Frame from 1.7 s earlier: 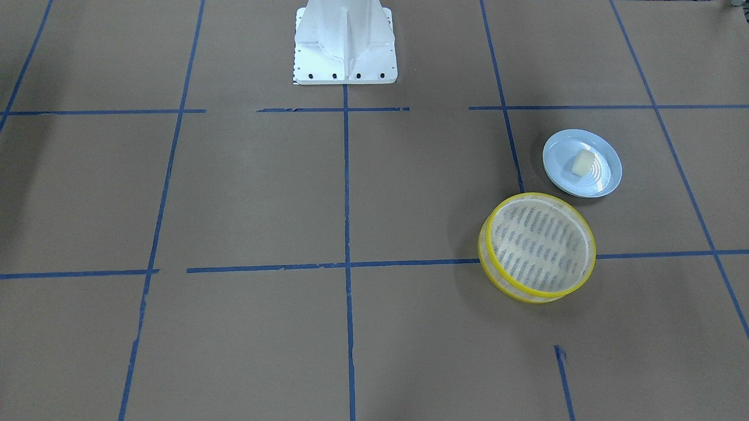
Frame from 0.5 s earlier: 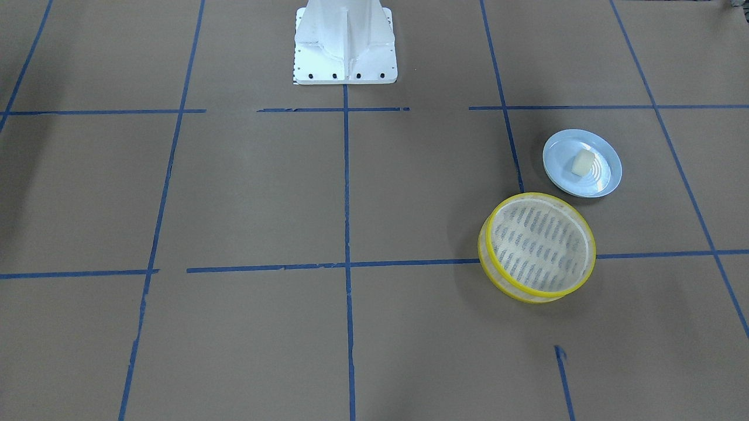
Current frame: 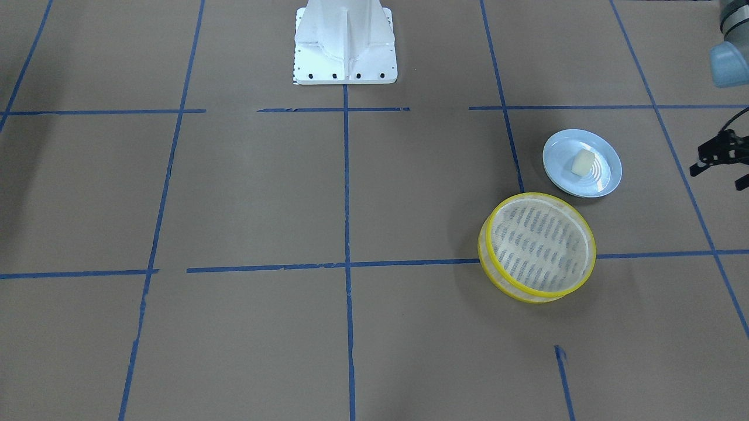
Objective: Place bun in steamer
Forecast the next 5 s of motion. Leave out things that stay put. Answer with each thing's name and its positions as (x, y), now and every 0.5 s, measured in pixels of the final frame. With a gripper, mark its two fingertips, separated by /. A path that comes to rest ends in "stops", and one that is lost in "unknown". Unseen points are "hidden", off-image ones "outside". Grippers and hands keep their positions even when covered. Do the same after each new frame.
white bun: (582, 163) (582, 163) (582, 163) (582, 163) (582, 163) (582, 163) (582, 163) (581, 163) (578, 162) (575, 160) (569, 174)
robot's left gripper: (736, 186)/(692, 173) (661, 189)/(618, 179) (611, 176)/(573, 166) (595, 171)/(559, 160) (599, 169)/(564, 159) (599, 170)/(566, 161) (594, 169)/(568, 161) (590, 168)/(570, 162) (586, 166)/(570, 162) (579, 158)/(565, 155) (576, 171)/(562, 169)

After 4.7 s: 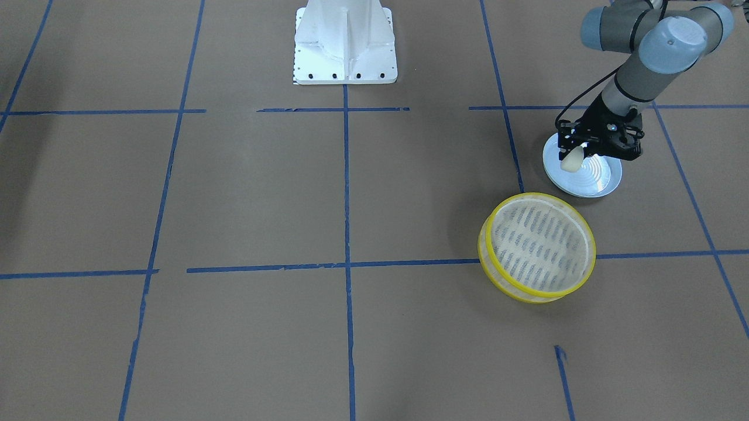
white bun: (573, 159) (565, 188) (556, 216) (549, 238) (543, 238) (538, 238) stops
robot's left gripper: (577, 163)/(562, 160) (568, 184)/(554, 183) (553, 217)/(539, 218) (550, 238)/(535, 239) (544, 239)/(529, 240) (541, 238)/(526, 240) (540, 237)/(522, 238) (556, 240)/(522, 244) (606, 243)/(563, 244) (727, 216)/(681, 212) outside

